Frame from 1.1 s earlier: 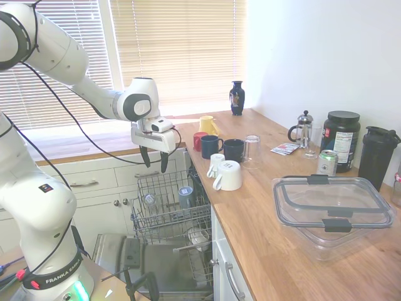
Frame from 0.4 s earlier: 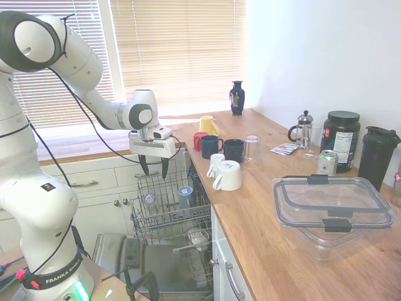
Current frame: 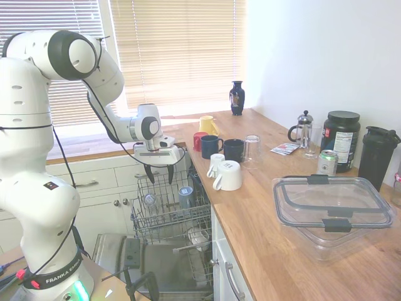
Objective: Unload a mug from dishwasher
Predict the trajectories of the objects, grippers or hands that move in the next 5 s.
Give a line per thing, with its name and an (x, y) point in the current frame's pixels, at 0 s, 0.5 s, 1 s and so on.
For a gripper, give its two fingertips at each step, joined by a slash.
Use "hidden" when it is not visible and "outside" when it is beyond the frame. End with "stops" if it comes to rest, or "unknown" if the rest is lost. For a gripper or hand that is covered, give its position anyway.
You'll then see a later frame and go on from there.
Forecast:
gripper: (170, 182)/(154, 181) (177, 192)/(160, 193) (185, 198)/(169, 200) (188, 196)/(173, 199) (190, 200)/(175, 202) (187, 201)/(172, 203) (189, 204)/(174, 206) (189, 205)/(175, 206) (187, 204)/(179, 204) (185, 204)/(183, 204) (183, 204)/(182, 204)

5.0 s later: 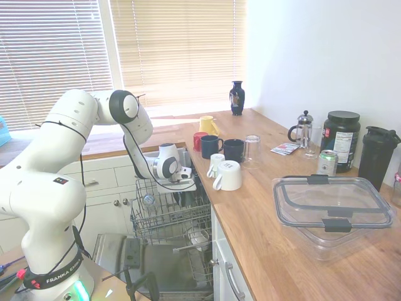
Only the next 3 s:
grey-blue mug: (186, 198) (181, 186) (176, 174) (175, 157) (185, 151) (197, 153) (205, 157)
gripper: (183, 204)/(182, 204) (174, 200)/(173, 200) (172, 186)/(171, 186) (172, 165)/(171, 165) (183, 156)/(182, 156) (196, 163)/(195, 163) (204, 167)/(203, 167)

